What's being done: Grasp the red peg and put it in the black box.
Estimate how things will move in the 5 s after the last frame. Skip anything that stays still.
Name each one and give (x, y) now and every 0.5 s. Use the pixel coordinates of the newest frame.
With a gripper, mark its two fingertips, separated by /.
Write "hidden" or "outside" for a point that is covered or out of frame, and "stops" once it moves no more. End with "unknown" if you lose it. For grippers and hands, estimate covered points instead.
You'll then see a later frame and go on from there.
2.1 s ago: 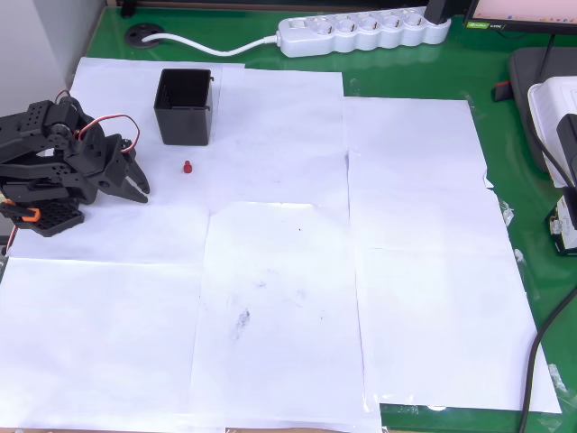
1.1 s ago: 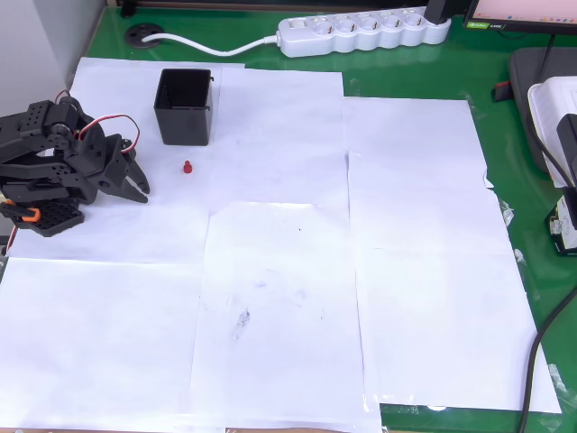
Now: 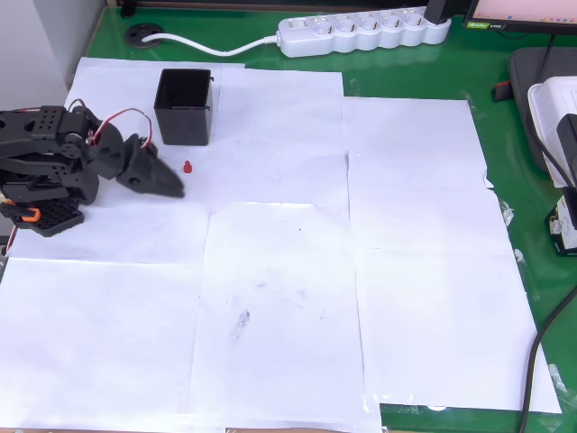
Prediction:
red peg: (188, 167) (188, 167) (188, 167) (188, 167) (188, 167) (188, 167) (188, 167) (188, 167) (188, 167) (193, 168) (199, 171)
black robot gripper: (184, 196)/(183, 189) (174, 195)/(174, 188) (164, 195)/(164, 187) (161, 195)/(161, 188) (163, 196)/(163, 189) (160, 189)/(160, 182) (170, 182)/(169, 175) (178, 176)/(176, 169) (184, 168)/(181, 162) (190, 166)/(187, 160) (196, 171)/(192, 165)

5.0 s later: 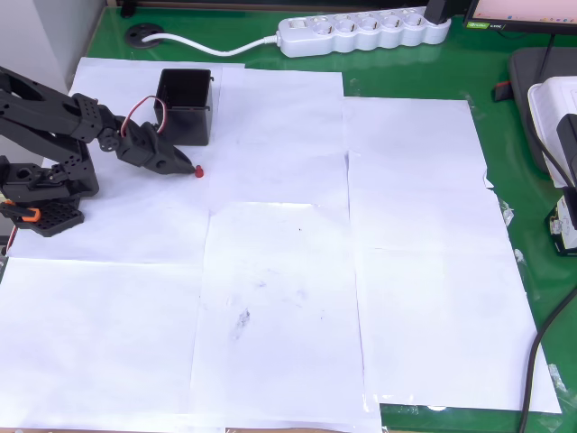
red peg: (199, 171) (201, 172) (204, 177) (205, 180) (205, 181) (206, 182) (206, 182) (206, 182) (206, 182) (206, 182) (213, 180)
black robot gripper: (196, 171)/(192, 165) (197, 173)/(194, 166) (204, 173)/(201, 167) (206, 174)/(203, 168) (206, 176)/(203, 170) (205, 177)/(201, 170) (200, 176)/(197, 170) (197, 184)/(195, 177) (198, 188)/(197, 180) (202, 187)/(200, 180) (208, 185)/(207, 178)

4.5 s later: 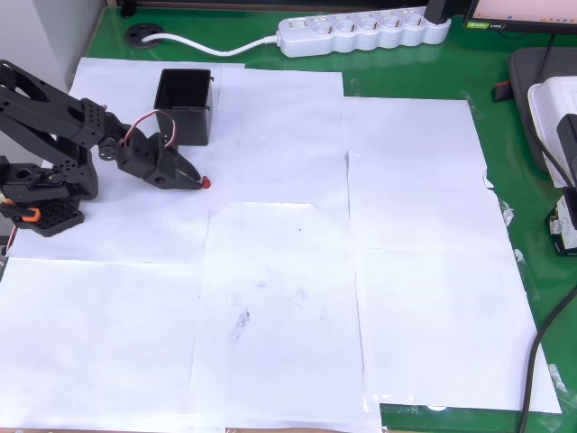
red peg: (206, 182) (213, 180) (219, 178) (224, 176) (233, 175) stops
black robot gripper: (202, 187)/(200, 180) (208, 185)/(207, 178) (215, 183)/(214, 176) (222, 182)/(220, 174) (231, 182)/(229, 174) (224, 185)/(222, 178) (217, 187)/(214, 180) (220, 185)/(218, 175) (226, 183)/(223, 166) (236, 181)/(230, 154) (240, 181)/(233, 155)

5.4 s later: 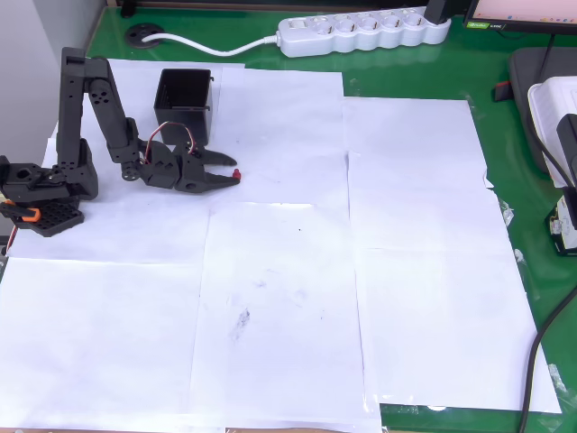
red peg: (236, 175) (237, 175) (243, 167) (261, 122) (239, 62) (219, 72) (198, 81) (186, 87) hidden hidden hidden
black robot gripper: (240, 181)/(236, 163) (240, 181)/(237, 170) (247, 173)/(244, 162) (264, 127)/(261, 116) (243, 69)/(238, 57) (222, 78)/(218, 67) (200, 87)/(197, 76) (186, 96)/(184, 84) (184, 96)/(182, 83) (185, 85)/(181, 72) (182, 97)/(178, 85)

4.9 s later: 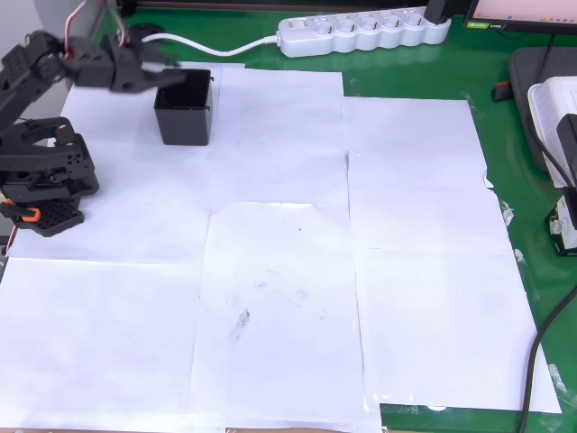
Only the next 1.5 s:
black robot gripper: (186, 77)/(180, 63) (168, 180)/(168, 171) (146, 199)/(147, 191) (147, 198)/(148, 190)

